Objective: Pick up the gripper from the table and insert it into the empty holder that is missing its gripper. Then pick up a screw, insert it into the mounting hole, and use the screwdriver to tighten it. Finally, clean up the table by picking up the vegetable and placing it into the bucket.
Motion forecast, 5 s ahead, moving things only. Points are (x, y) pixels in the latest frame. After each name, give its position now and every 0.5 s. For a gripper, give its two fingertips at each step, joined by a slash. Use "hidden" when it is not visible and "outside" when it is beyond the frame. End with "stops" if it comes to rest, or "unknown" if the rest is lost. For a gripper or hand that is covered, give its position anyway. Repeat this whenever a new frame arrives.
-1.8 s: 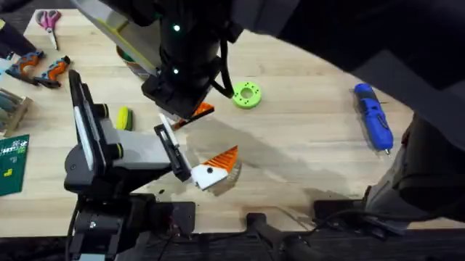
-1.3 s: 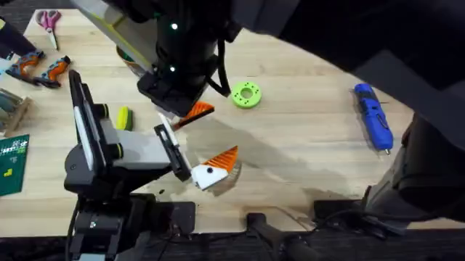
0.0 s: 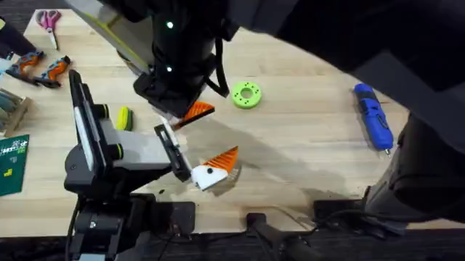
right gripper: (177, 113)/(180, 110) (177, 111)/(180, 108) (177, 112)/(180, 109) (178, 113)/(181, 110) (178, 113)/(181, 110) (177, 113)/(180, 110) (178, 115)/(181, 112) (177, 117)/(179, 114) (174, 119)/(171, 114) (183, 99)/(180, 94) (208, 89)/(205, 84)

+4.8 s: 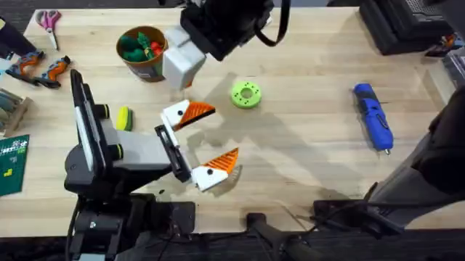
blue electric screwdriver: (373, 117) (373, 117) (373, 117) (373, 117) (373, 117) (373, 117) (373, 117) (373, 117) (373, 117) (371, 118) (381, 106)
small black screw: (180, 112) (183, 119) (186, 126) (190, 133) stops
orange gripper finger: (194, 113) (198, 119) (202, 125) (206, 130) stops
left gripper: (215, 109)/(238, 148) (218, 115)/(234, 142) (222, 121)/(231, 135) (225, 127)/(227, 129) stops
right gripper: (189, 87)/(185, 83) (237, 92)/(234, 87) (284, 96)/(283, 91) (332, 101)/(332, 95) (347, 105)/(350, 100) (363, 109)/(368, 105) (362, 109)/(402, 104) (352, 109)/(389, 107) (352, 109)/(387, 107) (356, 107)/(380, 107) (367, 90)/(391, 93)

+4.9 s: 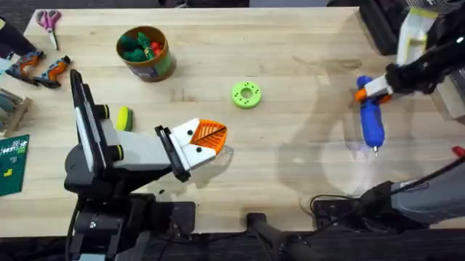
blue electric screwdriver: (371, 113) (421, 75) (425, 91) (366, 64) (308, 45) (254, 50) (201, 56) (173, 61) (165, 64) (162, 65) (159, 67)
right gripper: (357, 99)/(379, 101) (408, 54)/(436, 60) (414, 71)/(437, 80) (357, 50)/(378, 41) (300, 36)/(319, 11) (243, 49)/(258, 16) (186, 63)/(198, 20) (157, 67)/(166, 26) (150, 67)/(158, 30) (147, 70)/(155, 30) (145, 74)/(152, 32)

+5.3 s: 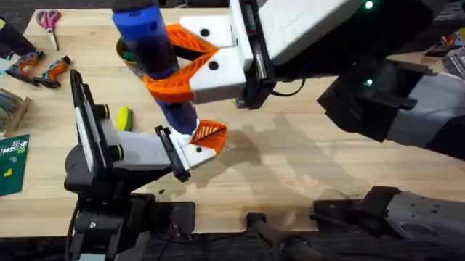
blue electric screwdriver: (158, 68) (157, 68) (156, 68) (157, 67) (158, 59) (156, 63) (157, 66) (159, 68) (159, 69) (177, 62) (221, 46)
right gripper: (143, 77)/(150, 33) (142, 76)/(148, 33) (141, 75)/(147, 34) (142, 75)/(149, 34) (143, 69)/(150, 26) (142, 71)/(149, 29) (144, 74)/(150, 32) (145, 75)/(151, 33) (145, 76)/(151, 35) (162, 69)/(169, 30) (205, 50)/(213, 20)

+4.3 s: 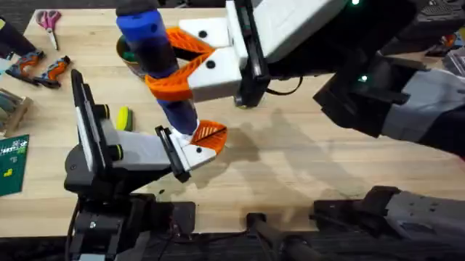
blue electric screwdriver: (159, 69) (203, 53) (248, 37) (285, 39) (298, 56) (298, 64) stops
small black screw: hidden hidden (190, 133) (190, 133) (190, 133) (190, 133) (186, 125) (168, 114) (136, 116) hidden hidden
orange gripper finger: (206, 130) (206, 130) (206, 130) (206, 130) (206, 130) (206, 130) (201, 124) (182, 114) (152, 115) (128, 115) (105, 116)
left gripper: (226, 128)/(227, 130) (226, 127)/(227, 129) (226, 127)/(227, 129) (226, 127)/(227, 129) (226, 127)/(227, 129) (226, 127)/(227, 129) (222, 120)/(232, 137) (203, 108)/(229, 138) (169, 104)/(204, 111) (144, 110)/(181, 112) (119, 116)/(158, 112)
right gripper: (145, 76)/(151, 35) (188, 57)/(196, 24) (231, 39)/(240, 13) (267, 42)/(274, 26) (283, 62)/(286, 49) (287, 79)/(288, 52) (285, 90)/(287, 43) (288, 77)/(292, 41) (309, 48)/(310, 40) (311, 49)/(311, 41) (313, 50)/(313, 42)

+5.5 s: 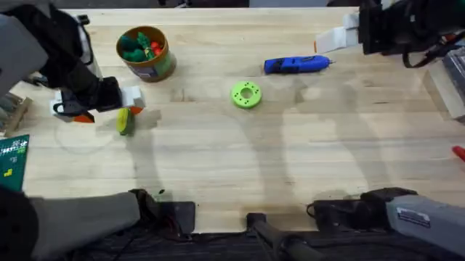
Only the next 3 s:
yellow and green toy corn: (125, 121) (126, 121) (130, 122) (128, 51) (134, 12) (147, 38) (155, 41)
orange gripper finger: (81, 117) (106, 114) (117, 114) (115, 41) (124, 6) (129, 31) (118, 31)
left gripper: (94, 122)/(135, 113) (114, 120)/(133, 116) (124, 120)/(137, 118) (124, 46)/(135, 44) (128, 9)/(141, 7) (137, 36)/(152, 32) (131, 37)/(157, 29)

